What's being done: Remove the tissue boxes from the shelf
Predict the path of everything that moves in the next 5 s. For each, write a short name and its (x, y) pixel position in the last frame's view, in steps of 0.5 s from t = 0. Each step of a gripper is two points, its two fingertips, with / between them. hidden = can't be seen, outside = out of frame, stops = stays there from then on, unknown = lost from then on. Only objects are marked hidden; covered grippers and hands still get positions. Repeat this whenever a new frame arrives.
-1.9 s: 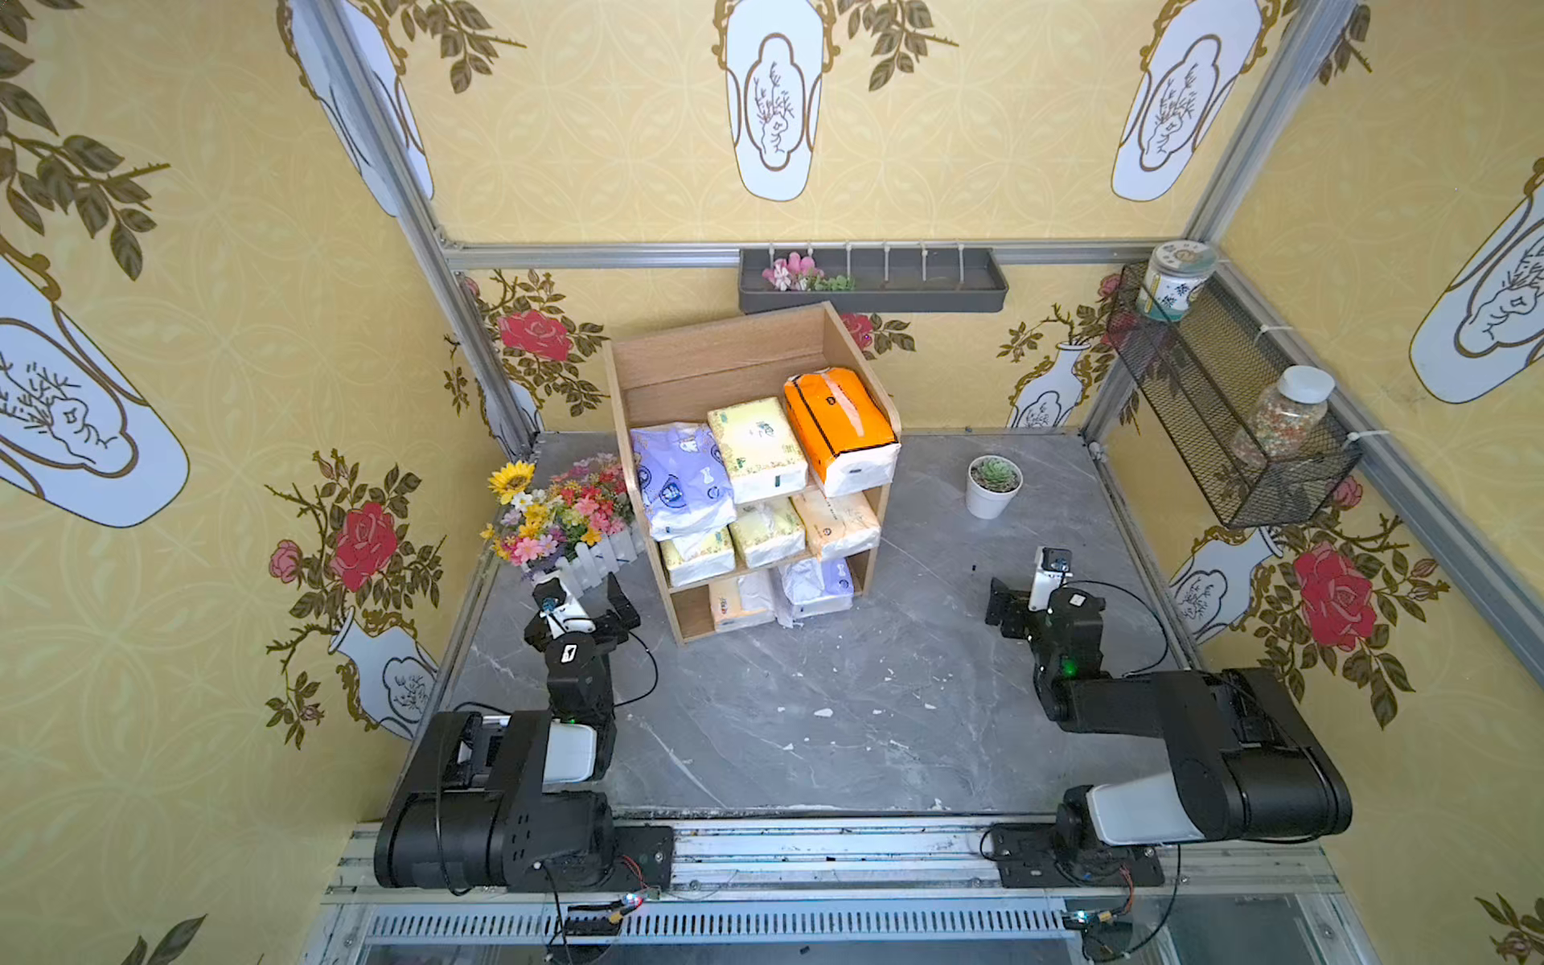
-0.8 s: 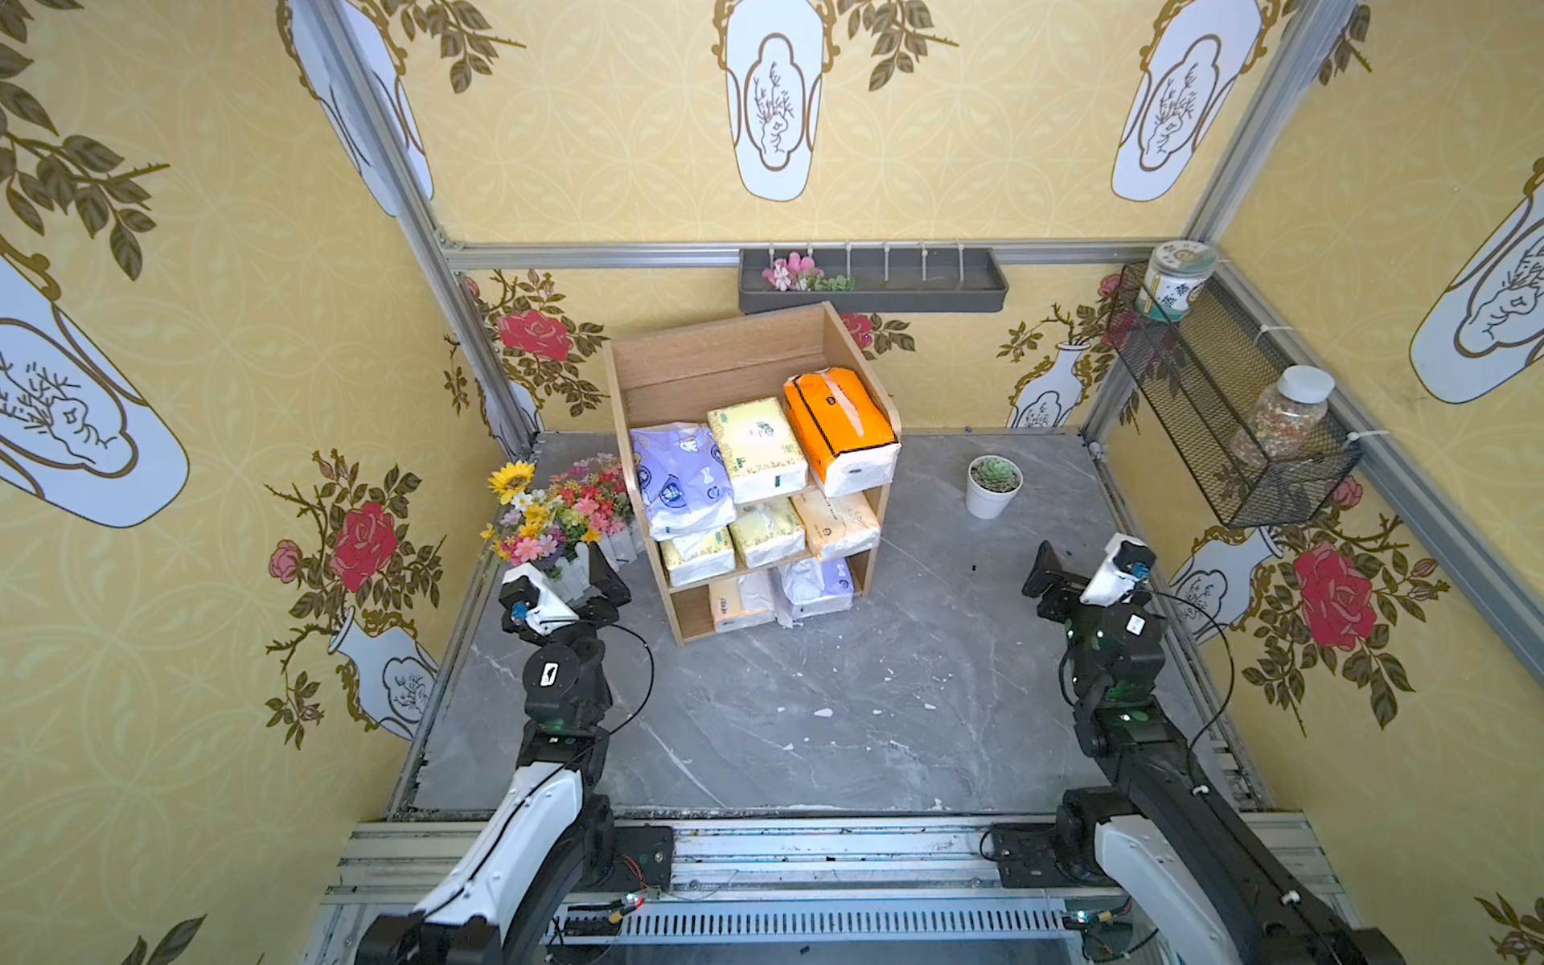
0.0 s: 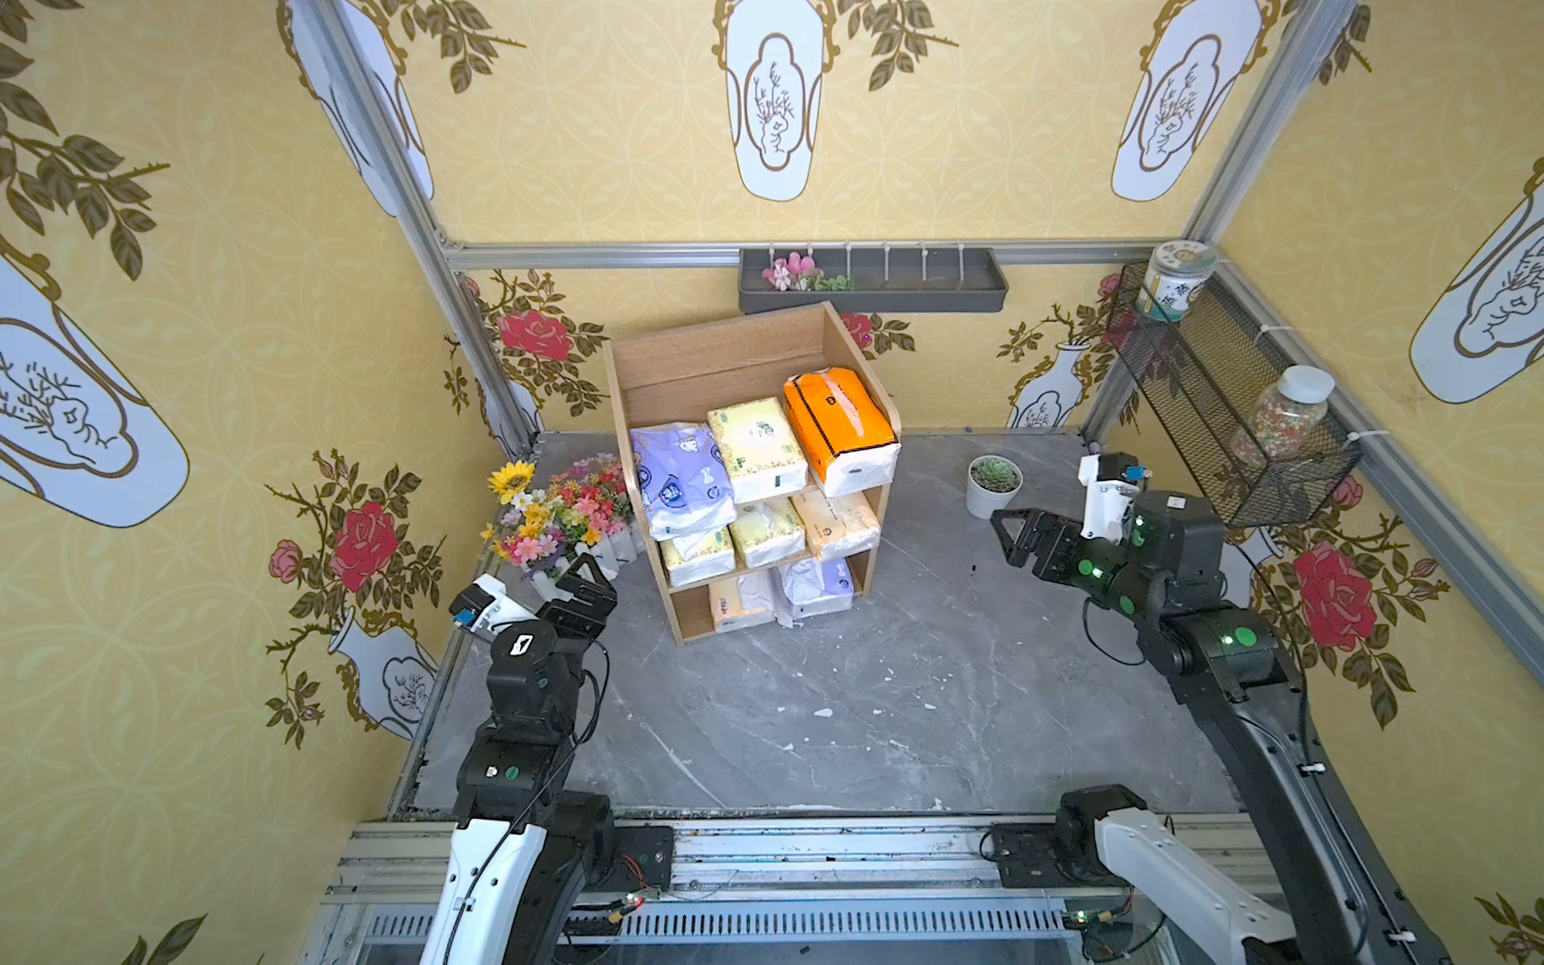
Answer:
orange tissue pack: (839, 427) (839, 427) (839, 427) (839, 427) (836, 429) (844, 446) (872, 487) (904, 570) (890, 664) (853, 713) (838, 721)
robot's left gripper: (551, 603)/(588, 556) (574, 644)/(605, 593) (583, 644)/(616, 596) (586, 644)/(620, 597) (588, 643)/(622, 597) (589, 639)/(624, 594) (599, 639)/(633, 594) (619, 660)/(651, 615) (654, 680)/(682, 639) (707, 719)/(738, 683) (746, 729)/(774, 700)
robot's right gripper: (994, 515)/(1045, 529) (860, 544)/(897, 516) (801, 475)/(851, 442) (813, 442)/(855, 420) (808, 447)/(842, 430) (830, 449)/(836, 446) (860, 489)/(863, 487) (932, 560)/(935, 557) (898, 663)/(901, 661) (831, 711)/(837, 706) (815, 681)/(866, 657)

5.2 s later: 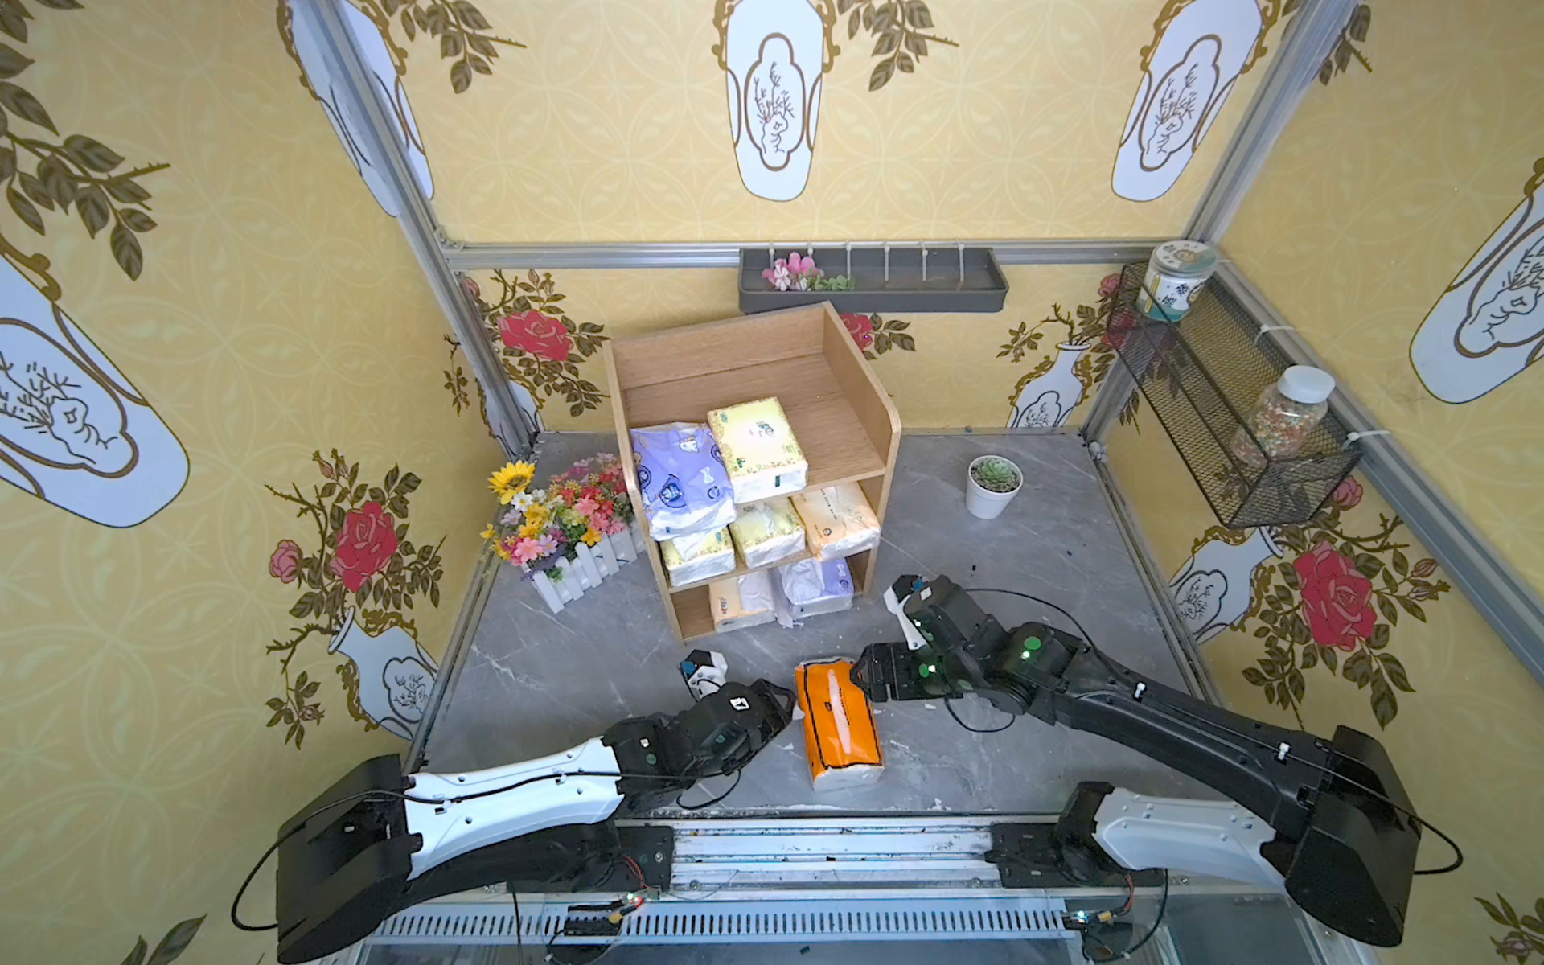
yellow tissue pack: (757, 449) (757, 449) (757, 449) (757, 449) (757, 449) (757, 449) (757, 449) (757, 449) (757, 451) (770, 463) (810, 493)
robot's left gripper: (765, 723)/(794, 696) (786, 731)/(808, 714) (793, 729)/(805, 720) (806, 736)/(819, 728) (778, 713)/(800, 697) (745, 687)/(767, 666) (750, 672)/(775, 652) (755, 672)/(780, 653) (754, 666)/(779, 646) (748, 653)/(774, 630) (779, 634)/(810, 616)
robot's right gripper: (851, 677)/(899, 673) (849, 721)/(876, 724) (830, 736)/(852, 737) (848, 715)/(878, 716) (861, 684)/(894, 680) (833, 563)/(868, 552) (778, 454)/(824, 447) (757, 450)/(792, 450) (775, 450)/(785, 450) (795, 458)/(801, 458) (837, 489)/(844, 488)

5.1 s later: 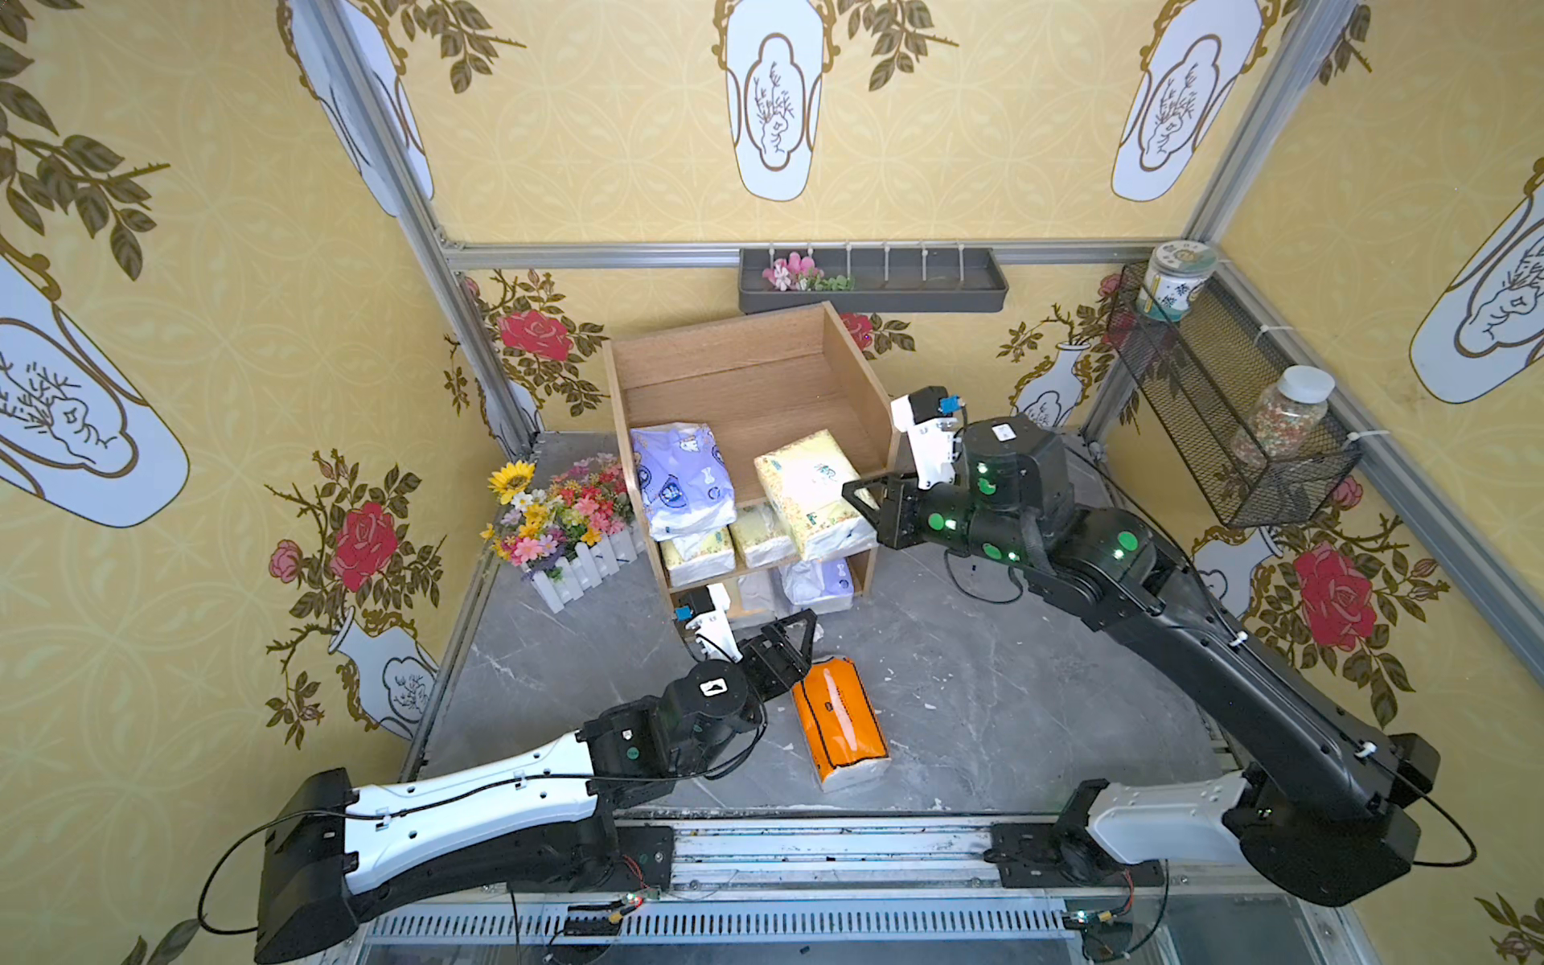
orange tissue pack: (837, 719) (837, 719) (837, 719) (837, 719) (837, 719) (837, 719) (842, 718) (857, 716) (870, 713) stops
yellow tissue pack: (815, 497) (838, 519) (852, 543) (852, 578) (845, 593) (802, 670) (776, 734) (794, 742) (809, 747) (813, 744) (802, 752)
robot's left gripper: (781, 632)/(813, 614) (804, 597)/(823, 581) (807, 585)/(823, 563) (829, 577)/(838, 555) (830, 583)/(834, 571) (772, 667)/(785, 652) (733, 731)/(753, 718) (757, 732)/(774, 721) (794, 736)/(808, 726) (780, 731)/(813, 706) (754, 748)/(792, 725)
robot's right gripper: (844, 490)/(850, 489) (868, 504)/(874, 502) (880, 539)/(887, 537) (884, 570)/(889, 567) (876, 585)/(897, 577) (873, 586)/(918, 567) (878, 585)/(925, 566) (868, 586)/(916, 570) stops

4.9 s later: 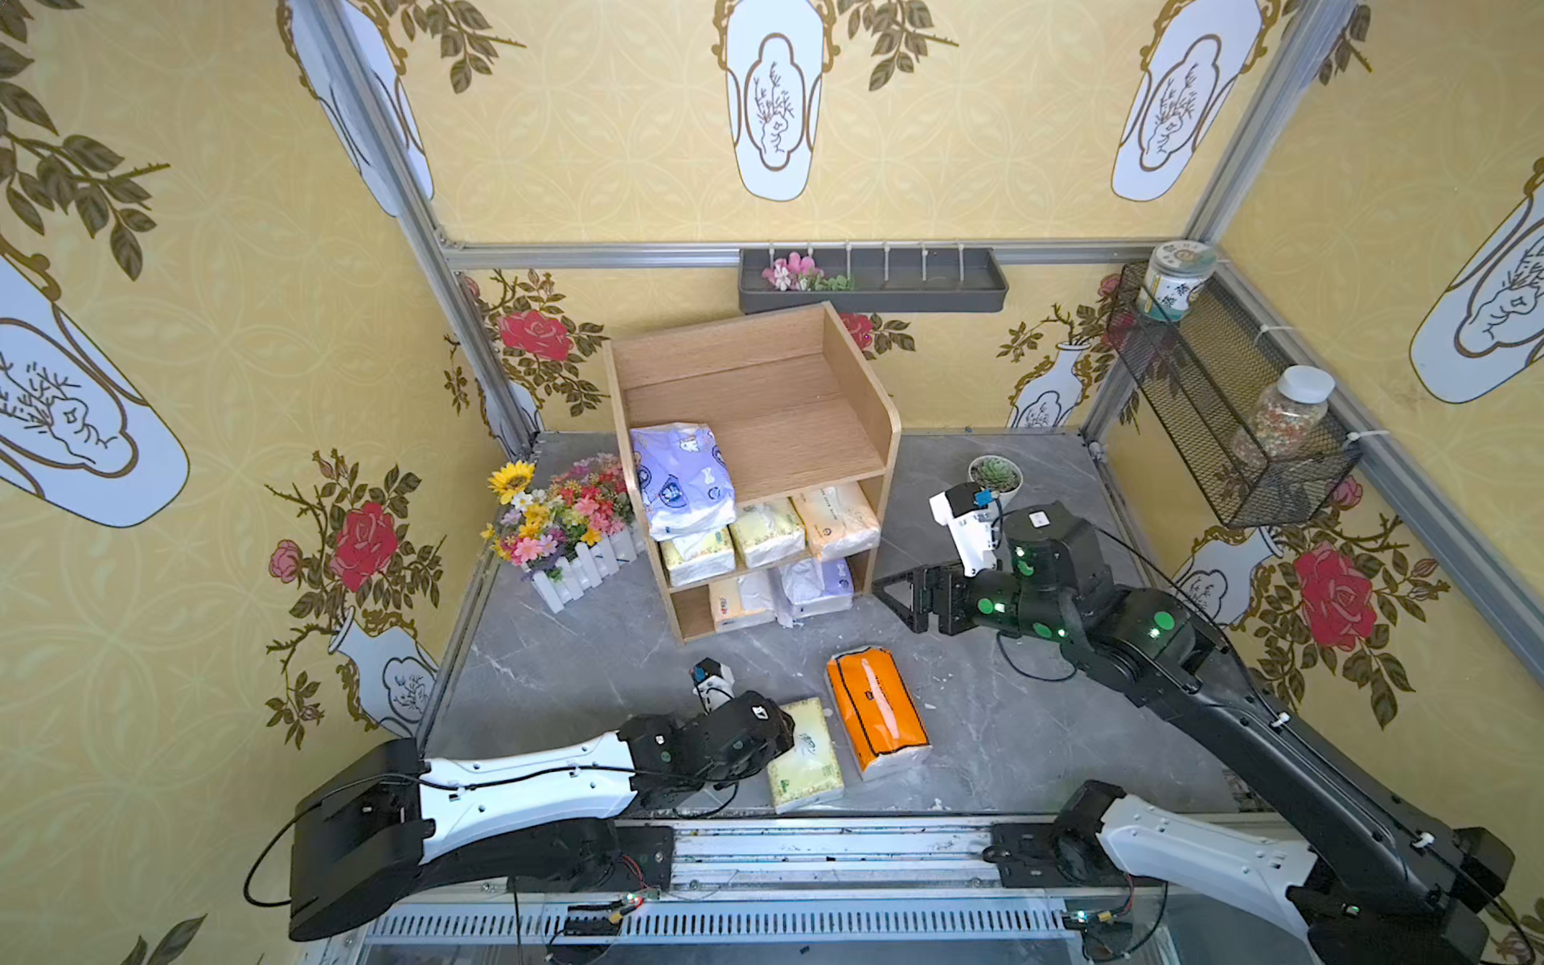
purple tissue pack: (683, 478) (683, 478) (683, 478) (683, 478) (683, 478) (683, 478) (703, 490) (740, 516) (792, 564) (830, 622) (826, 652)
robot's left gripper: (755, 746)/(792, 723) (766, 752)/(792, 735) (788, 726)/(805, 715) (746, 703)/(770, 681) (705, 699)/(727, 673) (706, 699)/(728, 673) (706, 698)/(729, 671) (703, 689)/(725, 662) (700, 680)/(719, 653) (712, 665)/(732, 637) (739, 679)/(757, 639)
robot's right gripper: (874, 587)/(918, 576) (872, 588)/(915, 578) (871, 593)/(911, 582) (804, 602)/(838, 580) (730, 520)/(766, 509) (700, 490)/(722, 486) (724, 489)/(725, 489) (777, 529)/(779, 529) (835, 569)/(837, 568) (874, 629)/(876, 627) (861, 657)/(863, 656)

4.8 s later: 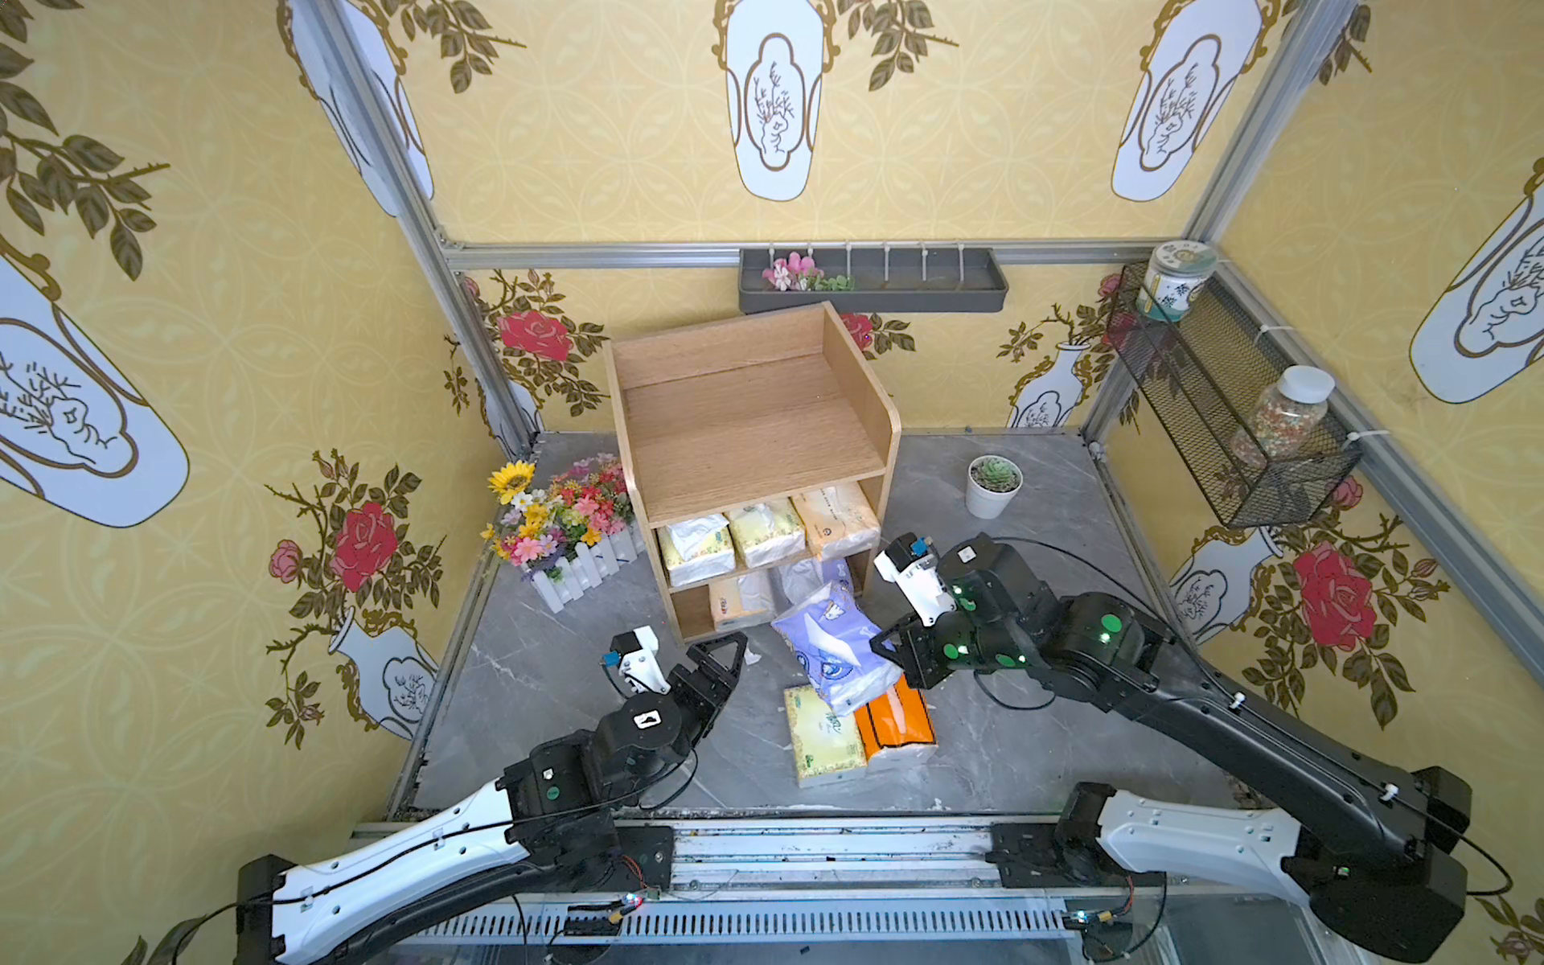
orange tissue pack: (888, 702) (888, 702) (888, 702) (888, 702) (888, 702) (888, 702) (892, 702) (906, 696) (910, 695) (910, 695) (927, 693)
yellow tissue pack: (823, 731) (823, 731) (823, 731) (823, 731) (823, 731) (823, 731) (828, 729) (845, 725) (849, 724) (849, 724) (865, 718)
purple tissue pack: (837, 647) (810, 660) (791, 665) (776, 675) (744, 717) (742, 744) (759, 744) (778, 741) (772, 743) (773, 741) (796, 729)
robot's left gripper: (724, 674)/(745, 637) (755, 685)/(767, 645) (772, 667)/(772, 647) (769, 652)/(772, 643) (720, 707)/(730, 700) (719, 729)/(732, 723) (742, 730)/(753, 725) (764, 728)/(782, 718) (725, 728)/(760, 705) (730, 742)/(758, 725) (764, 730)/(787, 716)
robot's right gripper: (872, 646)/(875, 644) (836, 663)/(839, 662) (825, 668)/(827, 668) (816, 665)/(843, 660) (846, 643)/(880, 637) stops

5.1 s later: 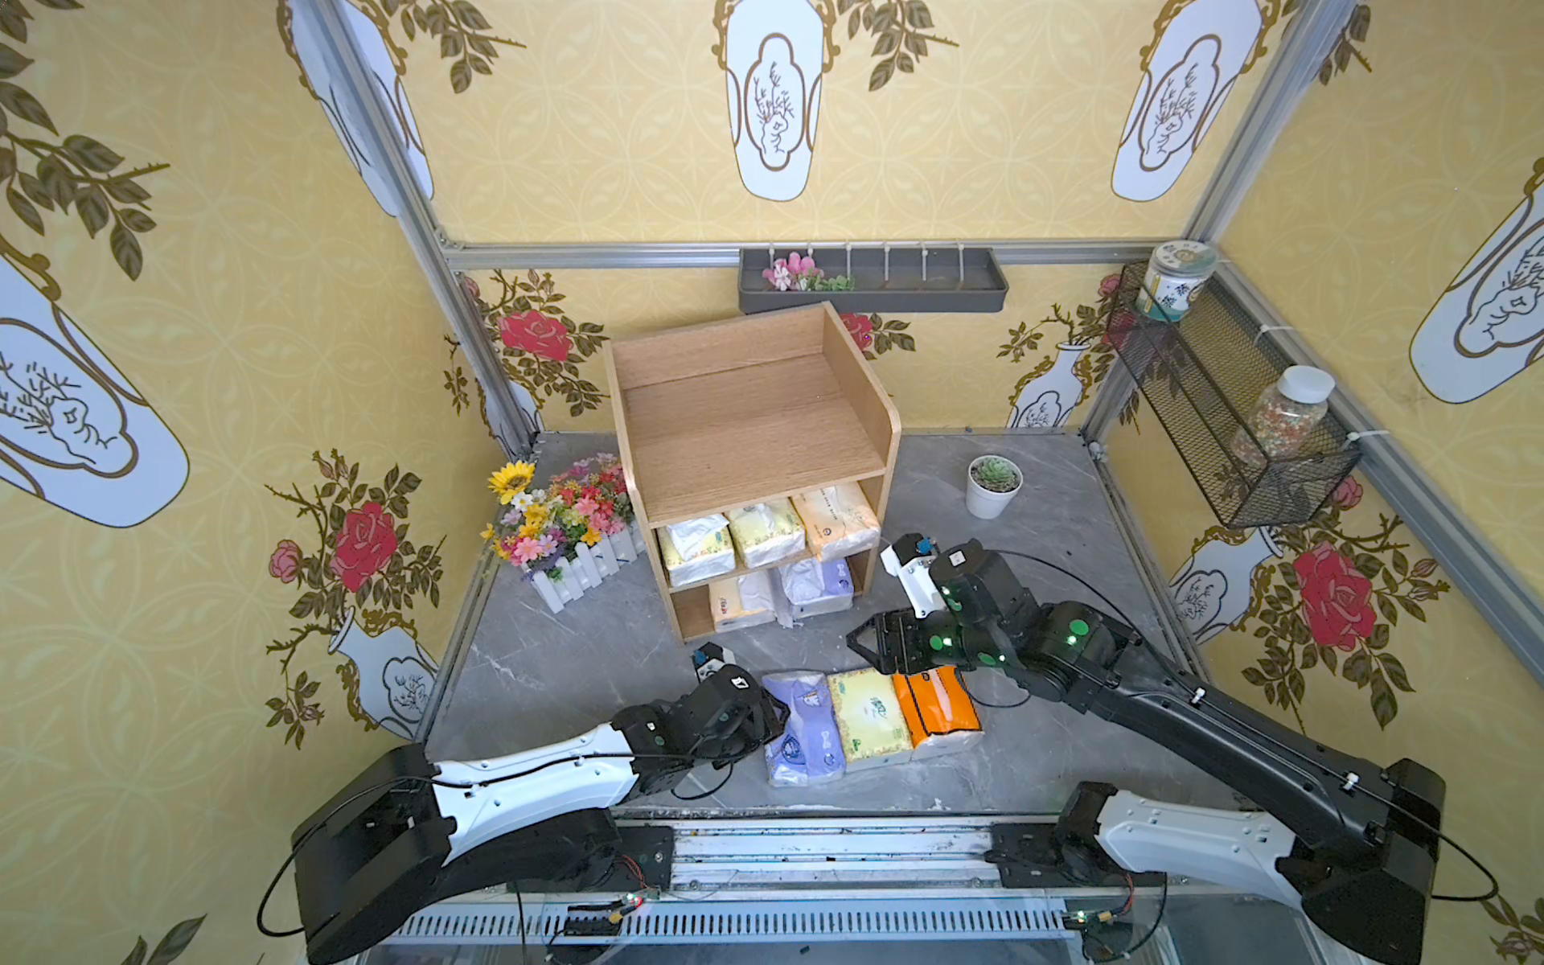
peach tissue pack: (832, 514) (832, 514) (832, 513) (831, 512) (831, 511) (832, 511) (835, 514) (849, 528) (860, 542) (864, 552) (864, 555)
robot's left gripper: (764, 725)/(788, 709) (720, 699)/(737, 676) (722, 678)/(738, 654) (729, 665)/(745, 642) (731, 662)/(747, 640) (732, 659)/(748, 638) (739, 649)/(753, 627) (788, 619)/(798, 582) (823, 583)/(836, 540) (845, 561)/(853, 536) (848, 554)/(852, 544)
robot's right gripper: (848, 641)/(883, 634) (810, 615)/(847, 605) (835, 550)/(872, 561) (851, 532)/(879, 555) (851, 525)/(877, 554) (858, 525)/(872, 548) (865, 531)/(868, 536) (880, 547)/(883, 553) (892, 559)/(896, 565) (896, 569)/(900, 576) (896, 573)/(921, 597)

